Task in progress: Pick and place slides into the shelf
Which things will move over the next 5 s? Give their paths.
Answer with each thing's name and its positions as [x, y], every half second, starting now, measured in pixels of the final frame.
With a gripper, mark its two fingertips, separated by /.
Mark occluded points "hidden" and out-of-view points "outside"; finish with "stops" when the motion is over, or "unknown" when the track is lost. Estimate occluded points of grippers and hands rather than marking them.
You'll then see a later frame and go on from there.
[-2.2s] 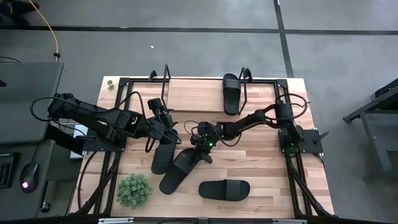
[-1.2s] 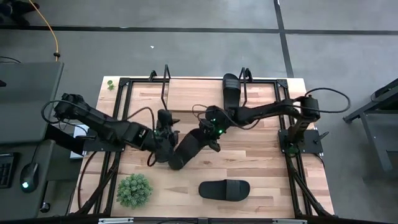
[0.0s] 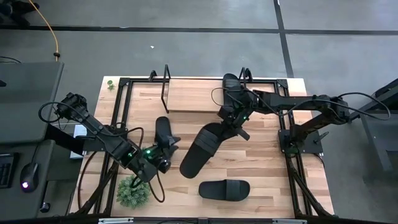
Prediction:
black slide sandal: [203, 150] [201, 153] [199, 151] [198, 150] [196, 147] [195, 145] [194, 143] [193, 141] [193, 137] [195, 122] [200, 117]
robot's left gripper: [181, 140]/[179, 147] [180, 160]/[178, 167] [186, 166]/[183, 172] [187, 167]/[185, 171] [186, 165]/[186, 166] [186, 163]/[185, 164] [186, 162]/[185, 163] [186, 161]/[185, 163] [186, 151]/[186, 153] [195, 135]/[194, 138] [200, 128]/[200, 130]
robot's right gripper: [218, 141]/[218, 141] [219, 142]/[219, 142] [217, 140]/[217, 140] [216, 140]/[216, 140] [214, 137]/[214, 137] [212, 134]/[212, 134] [211, 133]/[208, 129] [208, 120]/[206, 113] [216, 106]/[217, 99] [228, 106]/[231, 99] [228, 120]/[231, 112]

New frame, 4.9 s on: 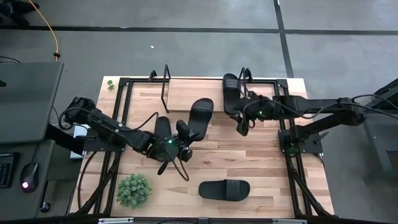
black slide sandal: [200, 119] [204, 107] [207, 100] [210, 96] [211, 93] stops
robot's left gripper: [199, 131]/[199, 134] [205, 117]/[205, 120] [210, 108]/[210, 111] [212, 103]/[212, 105] [212, 98]/[212, 101] [215, 98]/[215, 101] [219, 103]/[219, 105] [219, 103]/[218, 106] [219, 104]/[219, 108] [219, 102]/[217, 112] [219, 103]/[217, 113]

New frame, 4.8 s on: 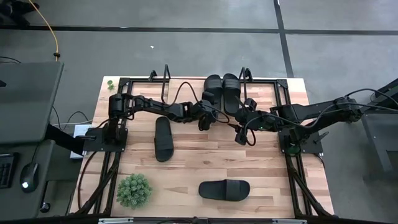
robot's left gripper: [217, 103]/[215, 113] [221, 105]/[219, 116] [223, 114]/[221, 124] [215, 114]/[213, 123] [207, 113]/[206, 122] [201, 115]/[201, 124] [194, 114]/[195, 123] [188, 122]/[190, 131] [183, 142]/[184, 151] [174, 147]/[176, 157] [160, 144]/[163, 155]
robot's right gripper: [228, 124]/[230, 116] [228, 124]/[230, 116] [228, 124]/[230, 116] [228, 126]/[231, 118] [228, 127]/[230, 119] [226, 126]/[228, 118] [225, 126]/[227, 117] [225, 124]/[226, 116] [225, 129]/[226, 120] [221, 139]/[221, 131] [220, 142]/[220, 134]

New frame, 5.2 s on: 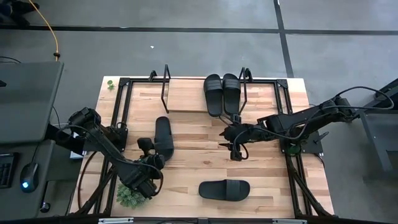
robot's left gripper: [159, 144]/[162, 155] [160, 146]/[162, 156] [163, 147]/[165, 157] [163, 142]/[166, 152] [164, 141]/[167, 151] [164, 139]/[166, 148] [164, 137]/[167, 146] [165, 139]/[166, 144] stops

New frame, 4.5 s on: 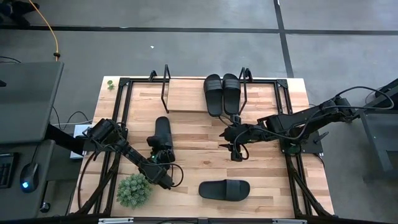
black slide sandal: [164, 140] [167, 141] [170, 142] [177, 135] [185, 133] [184, 127] [180, 113] [175, 98] [172, 91] [169, 85] [167, 79]
robot's left gripper: [164, 142]/[164, 142] [167, 142]/[167, 142] [169, 141]/[169, 141] [177, 140]/[177, 140] [183, 138]/[183, 138] [181, 131]/[181, 131] [176, 118]/[176, 119] [173, 101]/[173, 101] [172, 97]/[172, 97] [164, 91]/[164, 91] [159, 78]/[159, 78]
robot's right gripper: [220, 145]/[220, 137] [220, 145]/[220, 137] [222, 145]/[222, 137] [221, 138]/[222, 130] [221, 128]/[223, 120] [221, 124]/[223, 116] stops

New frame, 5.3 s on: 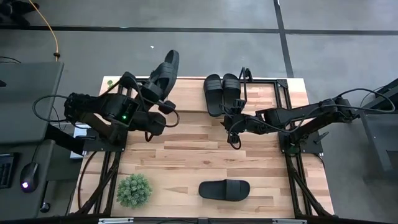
black slide sandal: [166, 75] [175, 77] [183, 83] [190, 104] [199, 100] [210, 75] [220, 49] [227, 40] [206, 26] [190, 37] [193, 55]
robot's left gripper: [160, 75]/[160, 75] [169, 76]/[169, 76] [182, 87]/[182, 87] [190, 105]/[190, 105] [195, 89]/[195, 89] [197, 62]/[197, 62] [207, 45]/[207, 45] [217, 39]/[217, 39] [200, 29]/[201, 29] [188, 37]/[188, 37] [191, 50]/[191, 50]

